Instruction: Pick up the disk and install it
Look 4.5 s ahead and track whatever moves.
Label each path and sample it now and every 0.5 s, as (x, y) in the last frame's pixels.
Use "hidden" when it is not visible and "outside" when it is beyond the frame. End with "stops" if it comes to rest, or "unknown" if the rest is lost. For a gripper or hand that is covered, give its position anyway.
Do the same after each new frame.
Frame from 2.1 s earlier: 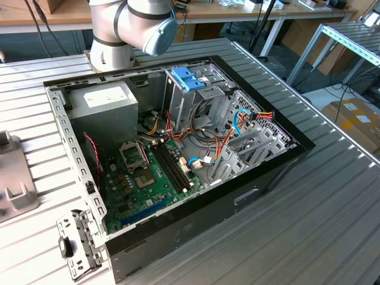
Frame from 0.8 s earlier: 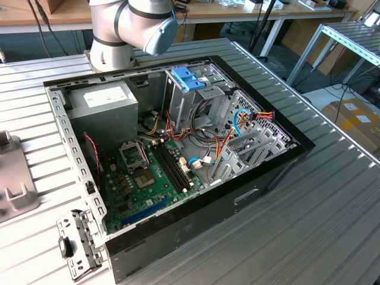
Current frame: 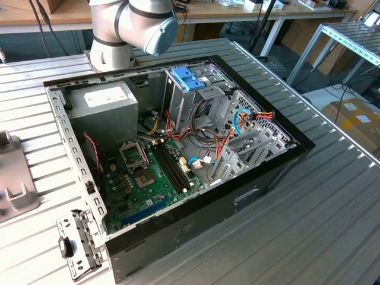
hard disk in blue caddy: hidden hidden hidden hidden hidden (2, 52) (4, 50) (5, 47) (7, 44) (8, 43)

